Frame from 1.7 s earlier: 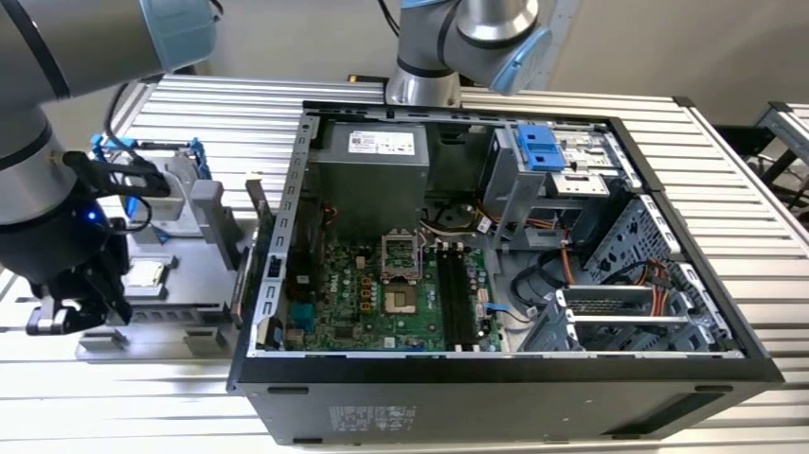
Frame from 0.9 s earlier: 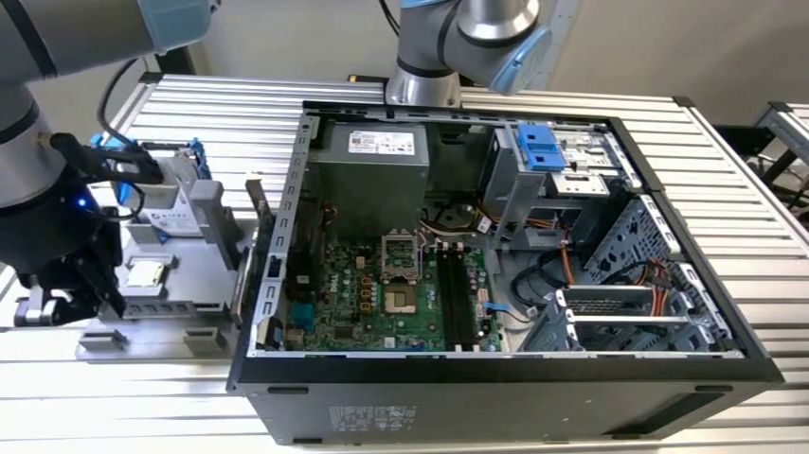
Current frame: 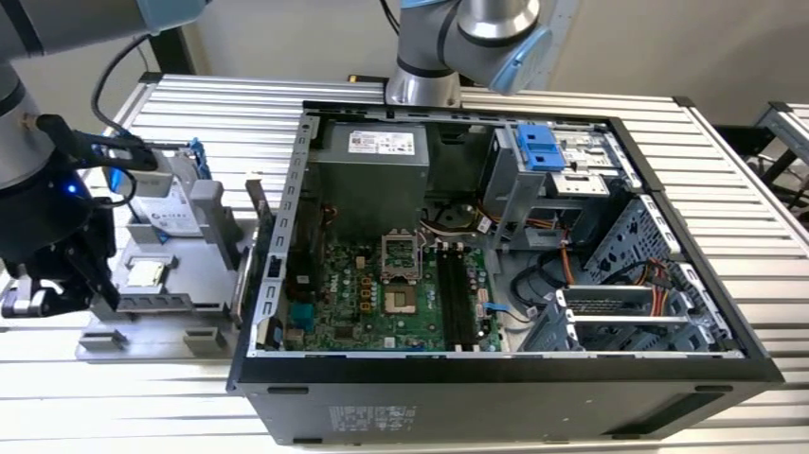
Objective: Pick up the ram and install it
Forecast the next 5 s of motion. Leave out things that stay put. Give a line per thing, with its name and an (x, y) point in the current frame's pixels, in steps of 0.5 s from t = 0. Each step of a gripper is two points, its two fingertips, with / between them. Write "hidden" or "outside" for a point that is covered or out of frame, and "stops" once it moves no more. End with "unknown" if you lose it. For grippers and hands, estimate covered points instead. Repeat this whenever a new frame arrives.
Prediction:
RAM stick: (121, 303) (119, 300) (116, 296) (114, 292) (110, 288) (106, 282) (102, 276) (98, 271) (90, 260) (79, 247) (69, 233)
gripper: (104, 304)/(104, 304) (101, 301)/(101, 301) (98, 297)/(98, 297) (95, 294)/(95, 294) (91, 289)/(91, 289) (87, 284)/(87, 284) (81, 279)/(81, 279) (76, 272)/(76, 272) (68, 263)/(68, 263) (54, 247)/(54, 247) (38, 229)/(38, 229)

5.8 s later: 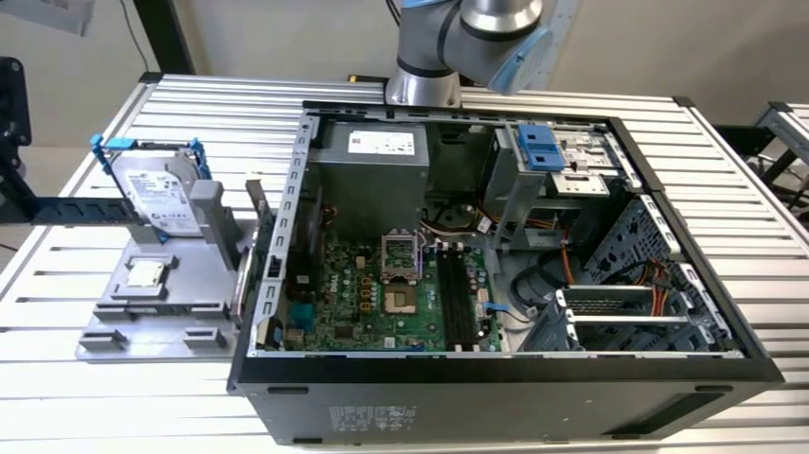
RAM stick: (52, 211) (73, 211) (94, 212) (122, 212) (152, 213) (180, 213) (204, 213) (226, 213) (244, 214) (264, 214) (287, 214)
gripper: (23, 211)/(23, 211) (46, 212)/(46, 212) (79, 212)/(79, 212) (111, 212)/(111, 212) (142, 213)/(142, 213) (170, 213)/(170, 213) (194, 213)/(194, 213) (212, 214)/(212, 214) (230, 214)/(230, 214) (250, 215)/(250, 215) (272, 214)/(272, 214)

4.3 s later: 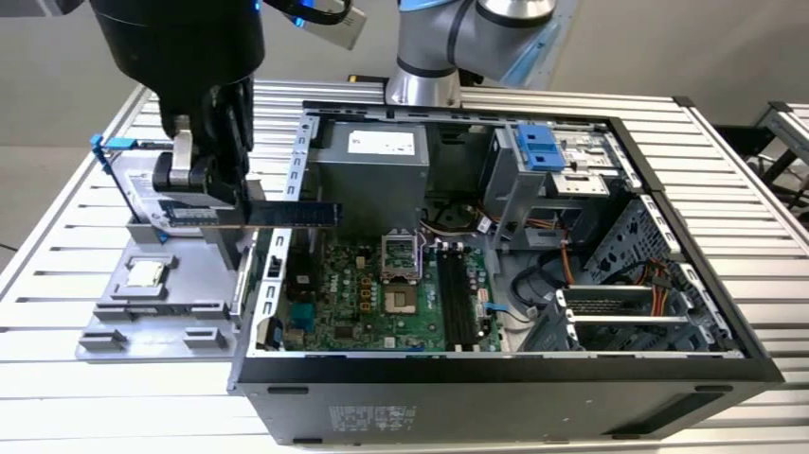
RAM stick: (254, 214) (278, 214) (301, 214) (325, 214) (348, 213) (371, 213) (394, 213) (417, 212) (437, 211) (467, 211) (488, 210)
gripper: (242, 214)/(242, 214) (264, 214)/(264, 214) (287, 214)/(287, 214) (311, 214)/(311, 214) (335, 214)/(335, 214) (358, 214)/(358, 214) (381, 214)/(381, 214) (404, 213)/(404, 213) (426, 212)/(426, 212) (452, 211)/(452, 211) (471, 211)/(471, 211)

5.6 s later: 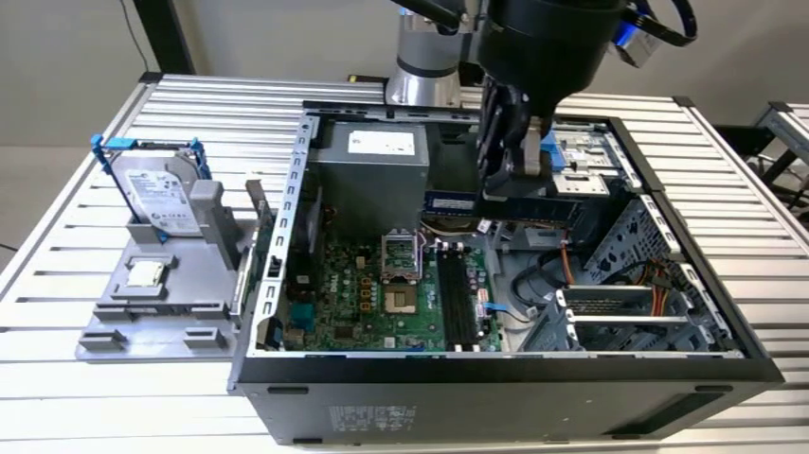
RAM stick: (502, 208) (513, 207) (518, 204) (516, 196) (513, 189) (510, 181) (507, 174) (504, 168) (502, 162) (500, 158) (499, 155)
gripper: (484, 208)/(484, 208) (499, 208)/(499, 208) (503, 208)/(503, 208) (501, 203)/(501, 203) (496, 186)/(496, 186) (494, 181)/(494, 181) (491, 176)/(491, 176) (489, 169)/(489, 169) (485, 160)/(485, 160) stops

